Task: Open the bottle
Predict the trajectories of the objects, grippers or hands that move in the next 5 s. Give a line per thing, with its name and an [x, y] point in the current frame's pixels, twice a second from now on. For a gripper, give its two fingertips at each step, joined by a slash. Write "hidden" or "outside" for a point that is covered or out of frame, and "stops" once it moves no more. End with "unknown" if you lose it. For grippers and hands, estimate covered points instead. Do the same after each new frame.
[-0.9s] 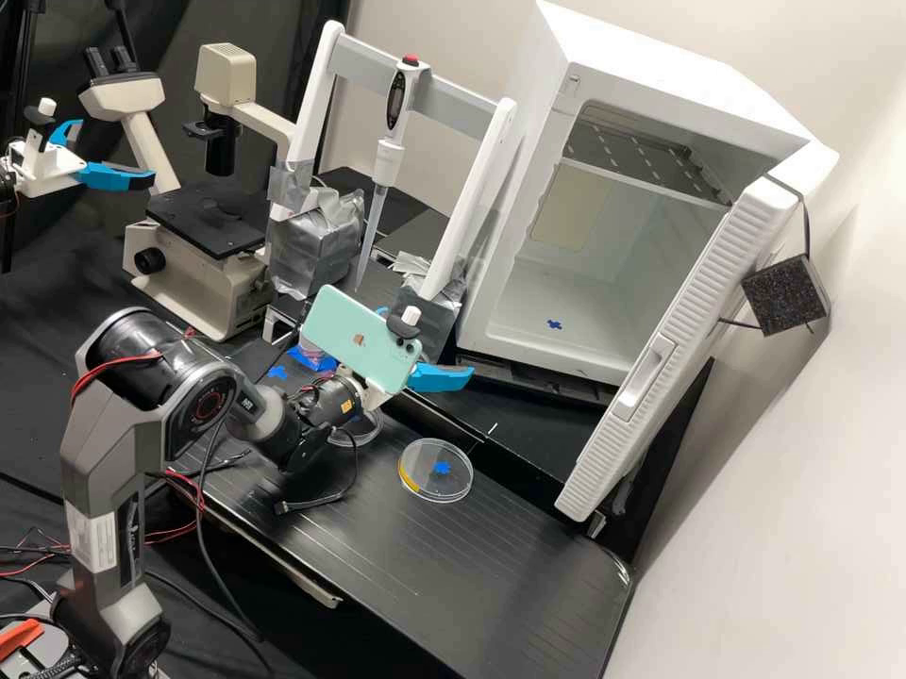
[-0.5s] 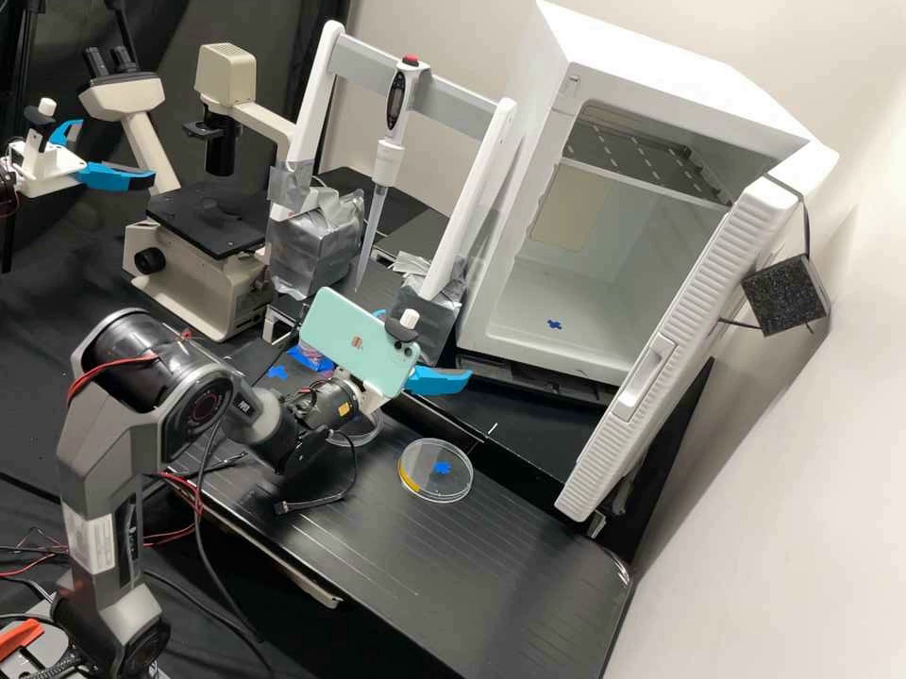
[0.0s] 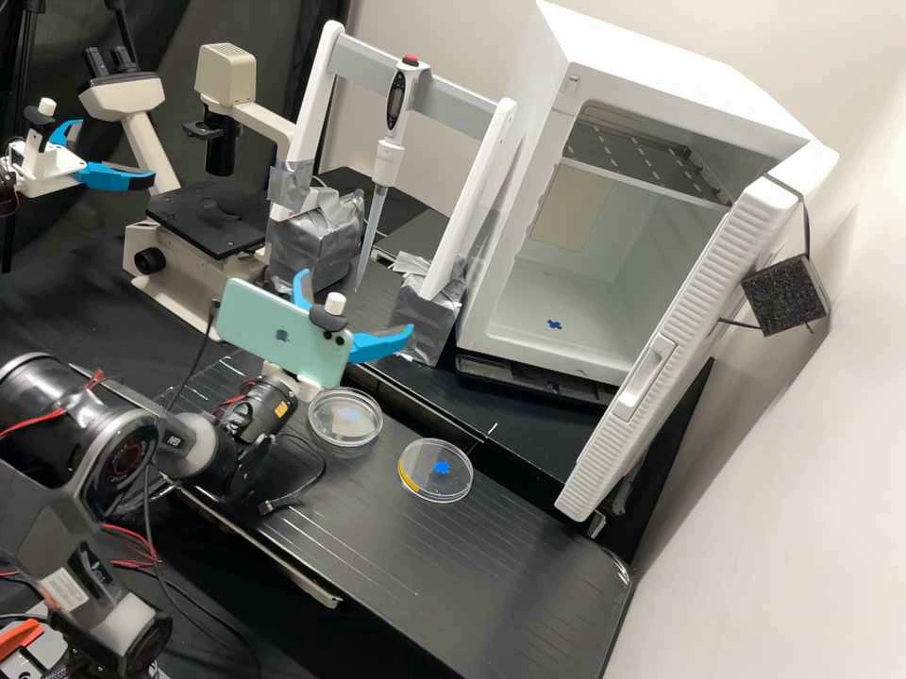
robot's right gripper: [413, 332]/[305, 274] [378, 335]/[270, 290] [342, 316]/[321, 308] [351, 325]/[331, 317] [352, 326]/[333, 318] [348, 324]/[328, 316] [346, 323]/[326, 315] [343, 321]/[324, 314] [346, 311]/[326, 303] [343, 300]/[322, 291] [302, 324]/[279, 316]

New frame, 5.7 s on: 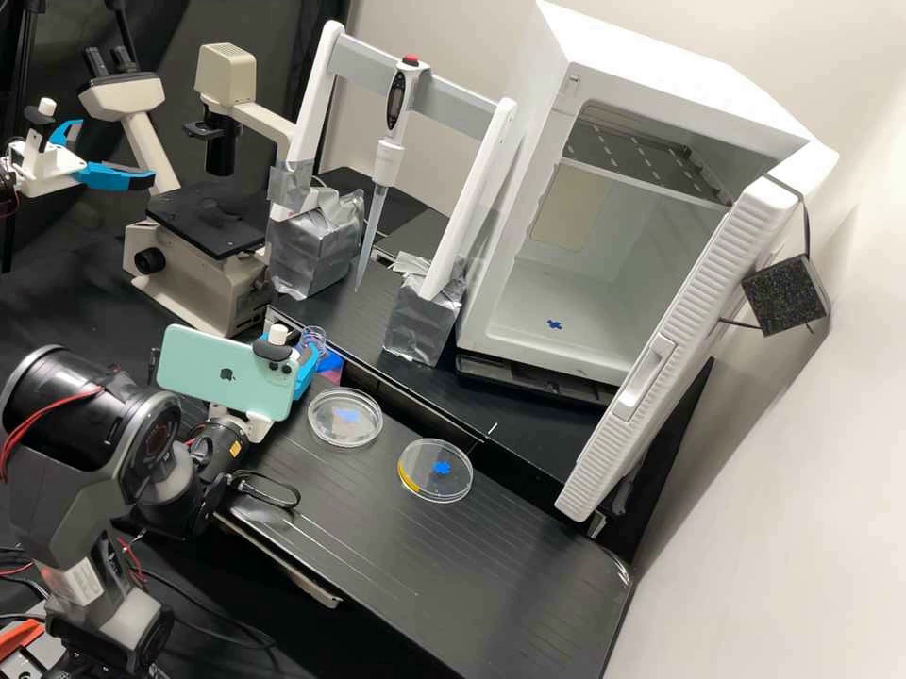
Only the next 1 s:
robot's right gripper: [353, 369]/[239, 328] [351, 368]/[237, 327] [377, 343]/[259, 294]

